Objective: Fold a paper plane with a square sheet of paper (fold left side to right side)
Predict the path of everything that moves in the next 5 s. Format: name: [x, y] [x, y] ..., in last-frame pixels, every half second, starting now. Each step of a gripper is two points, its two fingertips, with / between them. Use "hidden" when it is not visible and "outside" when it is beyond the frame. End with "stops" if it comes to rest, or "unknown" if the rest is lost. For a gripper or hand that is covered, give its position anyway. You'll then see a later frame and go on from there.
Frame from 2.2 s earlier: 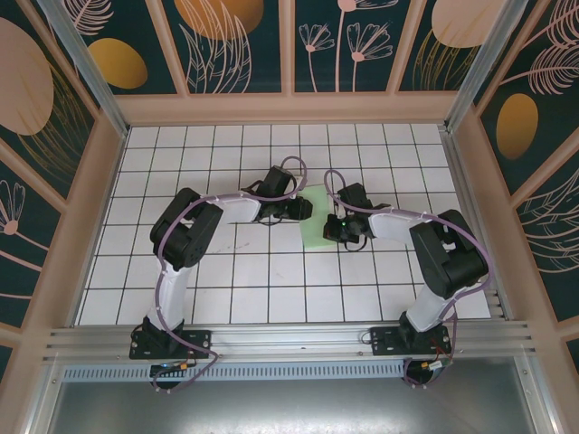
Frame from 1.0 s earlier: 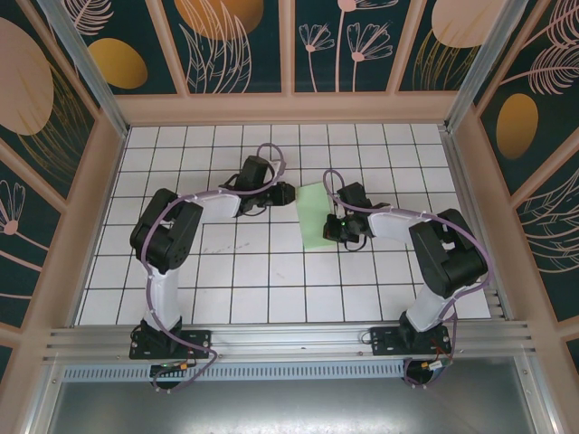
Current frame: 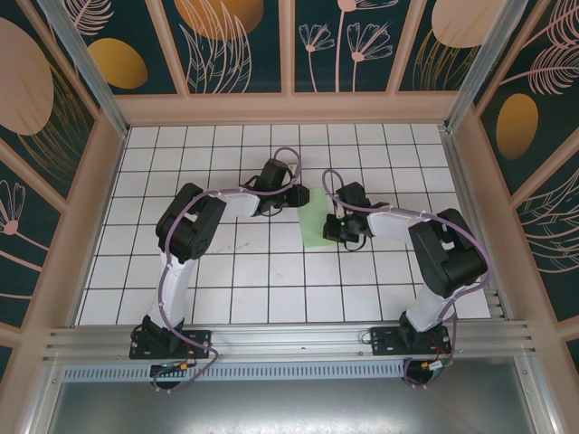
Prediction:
robot's left gripper: [302, 196]/[307, 196] [291, 183]/[296, 182] [285, 185]/[292, 185] [299, 213]/[305, 213] [297, 216]/[303, 216] [297, 217]/[303, 216] [291, 217]/[302, 217] [293, 221]/[308, 228] [326, 242]/[343, 257] [315, 239]/[334, 254] [320, 241]/[326, 246]
robot's right gripper: [326, 236]/[327, 236] [326, 236]/[326, 236] [320, 233]/[326, 235] [331, 221]/[345, 227] [328, 226]/[341, 232] [320, 235]/[331, 242] [315, 227]/[324, 234] [309, 213]/[318, 220] stops

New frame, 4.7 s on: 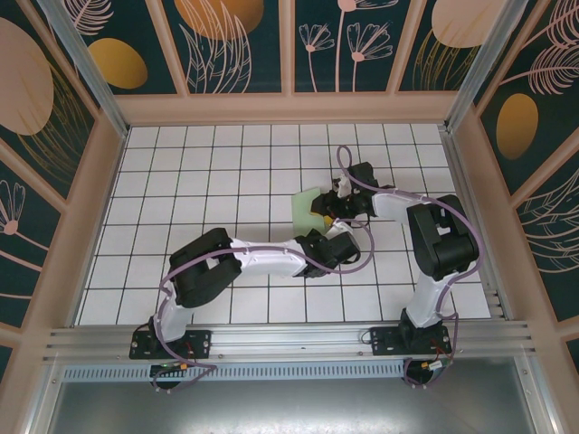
robot's left gripper: [315, 238]/[332, 251] [323, 244]/[323, 244] [320, 238]/[320, 238] [315, 234]/[316, 234] [308, 236]/[309, 236] [303, 234]/[304, 234] [300, 227]/[300, 228] stops
robot's right gripper: [310, 212]/[319, 218] [310, 213]/[319, 219] [317, 195]/[330, 204] [340, 210]/[345, 213] [326, 244]/[327, 244] [323, 246]/[324, 247] [323, 246]/[324, 246] [323, 246]/[324, 247] [323, 246]/[324, 247] [323, 246]/[324, 246] [320, 224]/[320, 224]

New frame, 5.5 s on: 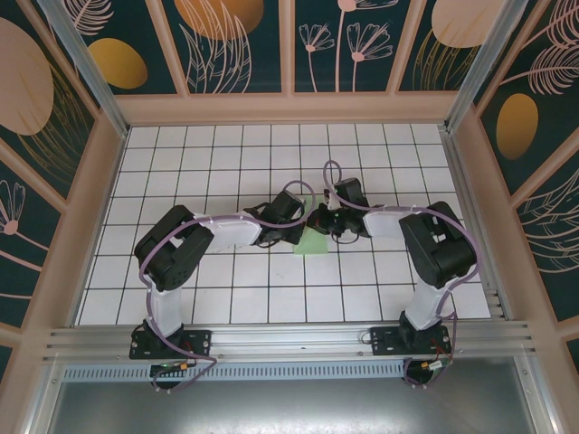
robot's left gripper: [296, 230]/[296, 230] [296, 230]/[296, 230] [293, 228]/[297, 230] [299, 228]/[305, 230] [304, 242]/[310, 243] [300, 247]/[306, 249] [299, 248]/[302, 249] stops
robot's right gripper: [306, 224]/[307, 224] [309, 228]/[310, 228] [310, 229]/[310, 229] [310, 229]/[310, 229] [310, 229]/[310, 229] [310, 229]/[310, 229] [310, 228]/[310, 229] [308, 234]/[308, 234] [306, 239]/[307, 239] [310, 234]/[310, 234] [323, 224]/[323, 224]

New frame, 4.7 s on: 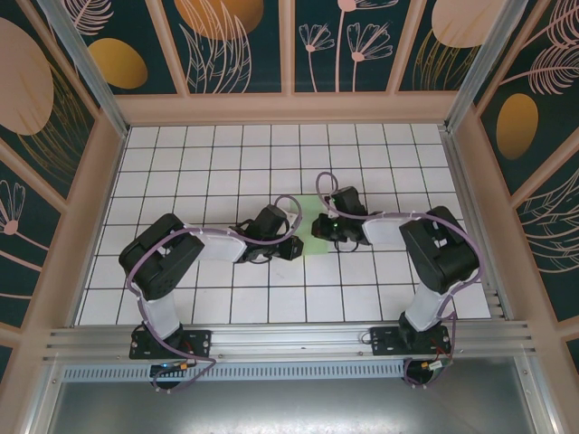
robot's left gripper: [299, 248]/[301, 249] [298, 248]/[301, 249] [298, 248]/[301, 249] [298, 248]/[301, 248] [298, 248]/[301, 248] [299, 247]/[302, 247] [307, 244]/[309, 244] [302, 249]/[304, 250] [296, 253]/[299, 254] [290, 257]/[291, 258] [282, 236]/[295, 238]
robot's right gripper: [314, 230]/[314, 230] [328, 221]/[328, 221] [312, 223]/[313, 223] [319, 223]/[319, 223] [315, 217]/[315, 218] [311, 229]/[311, 229] [311, 230]/[312, 230] [311, 229]/[312, 230] [311, 230]/[312, 230] [311, 229]/[312, 230] [314, 211]/[326, 214]

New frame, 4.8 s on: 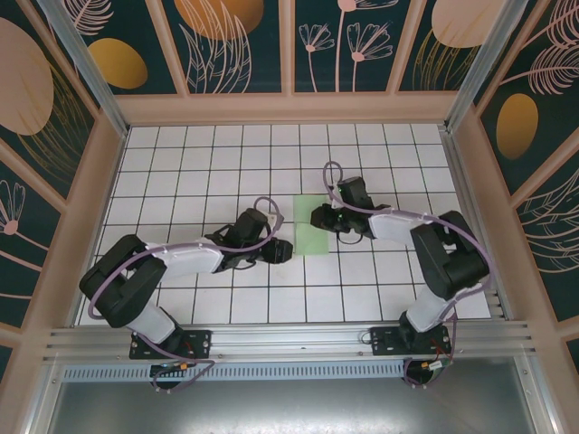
light green paper: [311, 224] [311, 224] [311, 224] [310, 223] [309, 222] [316, 200] [324, 164] [315, 157] [308, 163] [307, 167] [304, 173]
robot's left gripper: [280, 249]/[291, 251] [292, 225]/[306, 227] [296, 224]/[297, 224] [292, 225]/[293, 225] [285, 221]/[295, 222] [259, 208]/[282, 208] [271, 185]/[285, 195] [294, 187]/[296, 200] [297, 185]/[298, 196] [296, 185]/[296, 191] [296, 187]/[297, 187]
robot's right gripper: [312, 220]/[316, 221] [325, 224]/[342, 229] [321, 229]/[338, 235] [310, 224]/[322, 229] [300, 229]/[306, 232] [305, 220]/[306, 220] [323, 174]/[323, 174] [307, 180]/[307, 180] [306, 185]/[306, 185] [304, 191]/[304, 190] [304, 195]/[305, 192]

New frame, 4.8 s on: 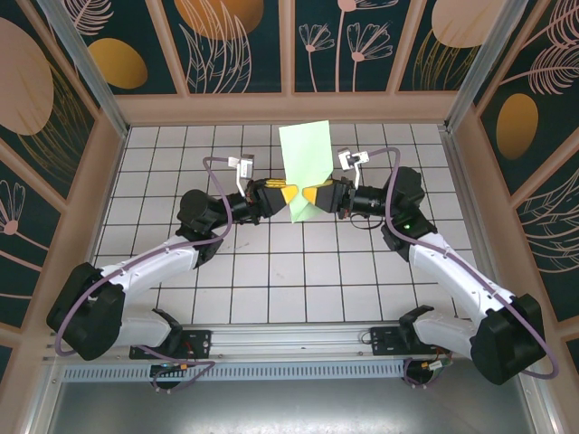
light green paper: [307, 168] [301, 180] [290, 206] [278, 234] [281, 233] [287, 229] stops
robot's left gripper: [296, 186]/[296, 189] [291, 191]/[292, 191] [287, 218]/[288, 218] [276, 241]/[277, 241] [291, 241]/[292, 242] [302, 229]/[315, 233] [253, 207]/[272, 204] [227, 212]/[249, 204] [219, 214]/[243, 205] [239, 228]/[259, 221] [250, 237]/[267, 230]
robot's right gripper: [304, 192]/[304, 191] [325, 186]/[337, 185] [380, 193]/[407, 204] [384, 194]/[411, 205] [381, 203]/[407, 214] [368, 212]/[393, 223] [321, 209]/[348, 217] [291, 202]/[318, 209] [274, 198]/[298, 202] [289, 197]/[297, 198] [289, 206]/[296, 207]

